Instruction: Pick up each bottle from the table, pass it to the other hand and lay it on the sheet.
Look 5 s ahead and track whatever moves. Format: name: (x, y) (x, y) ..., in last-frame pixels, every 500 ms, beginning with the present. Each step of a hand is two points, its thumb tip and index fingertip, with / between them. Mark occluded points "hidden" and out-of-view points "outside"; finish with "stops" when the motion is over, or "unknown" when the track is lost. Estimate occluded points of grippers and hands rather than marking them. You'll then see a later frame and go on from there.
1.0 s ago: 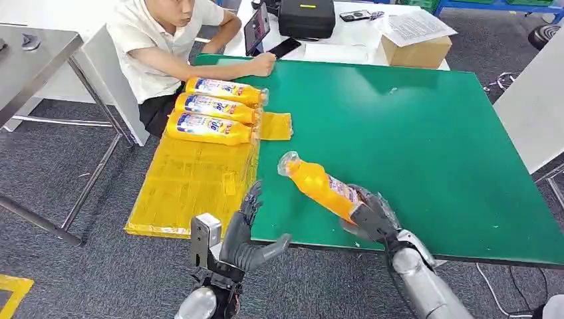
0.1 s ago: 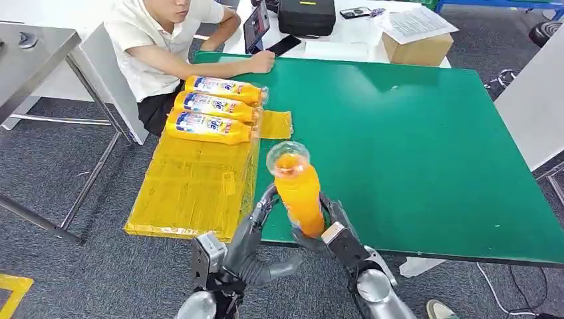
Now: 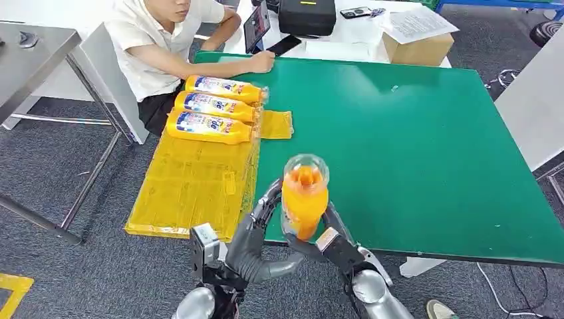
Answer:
orange bottle with clear cap: (305, 201) (292, 216) (288, 212) (285, 212) (284, 220) (280, 226) (275, 219) (247, 197) (219, 179) (198, 166) (209, 173)
left robot hand: (301, 256)/(281, 180) (301, 246)/(278, 169) (297, 232)/(273, 168) (301, 227)/(271, 191) (299, 237)/(272, 198) (294, 234)/(268, 198) (291, 225)/(260, 192) (267, 201)/(229, 176) (236, 188)/(225, 156) (212, 180)/(230, 144) (227, 189)/(246, 163)
right robot hand: (288, 236)/(316, 199) (282, 253)/(307, 218) (275, 253)/(301, 214) (277, 254)/(301, 216) (273, 257)/(299, 213) (268, 258)/(291, 192) (282, 247)/(302, 173) (317, 222)/(336, 164) (341, 221)/(363, 156) (358, 225)/(385, 150) (364, 225)/(395, 150)

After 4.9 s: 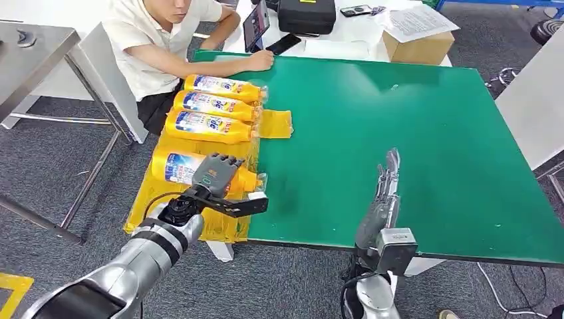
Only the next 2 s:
orange bottle with clear cap: (205, 172) (223, 179) stops
left robot hand: (222, 186)/(242, 161) (247, 201)/(263, 168) (248, 203)/(264, 167) (258, 193)/(261, 141) (252, 173)/(192, 118)
right robot hand: (363, 225)/(394, 149) (366, 227)/(398, 153) (367, 227)/(399, 154) (370, 231)/(402, 162) (368, 227)/(393, 163)
person's hand: (267, 51)/(272, 56) (267, 51)/(272, 56) (267, 51)/(272, 56) (265, 49)/(271, 54) (256, 39)/(264, 42)

